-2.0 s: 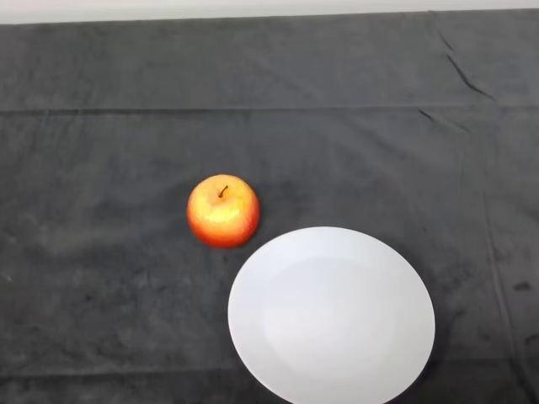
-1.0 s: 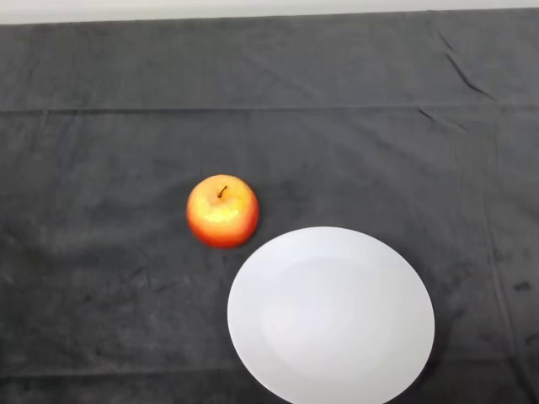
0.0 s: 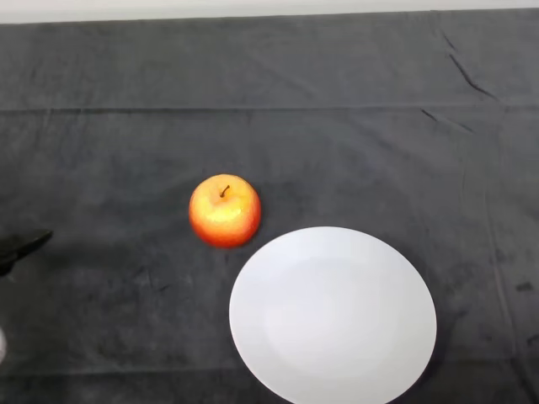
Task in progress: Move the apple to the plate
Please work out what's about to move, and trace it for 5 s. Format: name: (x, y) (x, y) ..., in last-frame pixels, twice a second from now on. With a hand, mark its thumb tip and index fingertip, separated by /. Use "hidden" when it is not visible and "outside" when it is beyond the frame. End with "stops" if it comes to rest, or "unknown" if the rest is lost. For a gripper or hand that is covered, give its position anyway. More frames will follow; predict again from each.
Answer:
red and yellow apple: (224, 211) (224, 211) (224, 211) (224, 211) (224, 211) (229, 205) (230, 205) (226, 194) (216, 194) (210, 163) (221, 136)
black robot hand: (51, 233)/(0, 114) (95, 243)/(0, 109) (139, 249)/(0, 103) (186, 240)/(41, 91) (215, 244)/(97, 93) (258, 241)/(157, 90) (277, 238)/(183, 98) (269, 215)/(253, 151) (255, 213)/(246, 157) (247, 192)/(243, 130) (268, 166)/(260, 96)

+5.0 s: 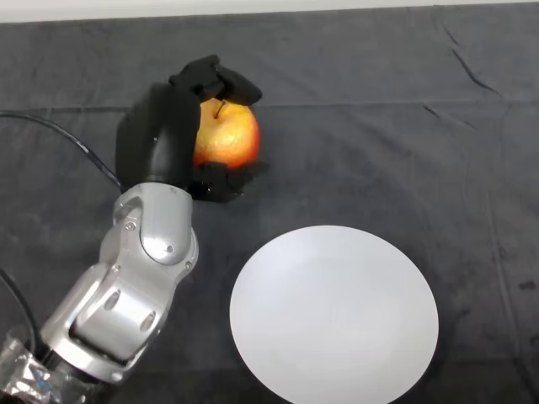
red and yellow apple: (221, 136) (255, 195) (274, 231) (303, 254) (314, 263) (326, 268) (318, 267) (296, 255) (286, 283) (301, 252) (289, 270)
black robot hand: (268, 166)/(260, 96) (298, 231)/(302, 163) (312, 270)/(323, 206) (339, 297)/(353, 232) (349, 305)/(365, 242) (359, 312)/(377, 259) (349, 345)/(360, 175) (296, 297)/(286, 119) (222, 228)/(135, 26) (104, 183)/(0, 25) outside

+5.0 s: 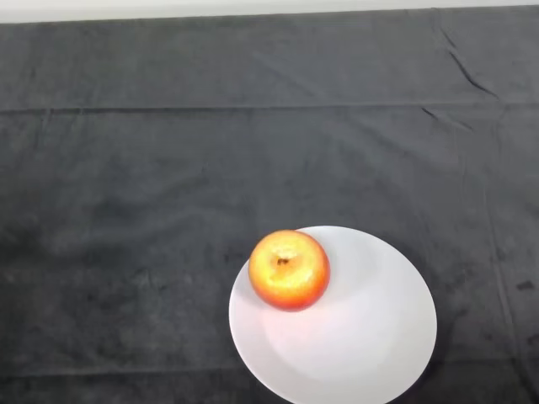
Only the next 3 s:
red and yellow apple: (289, 270) (306, 268) (299, 269) (295, 259) (296, 265) stops

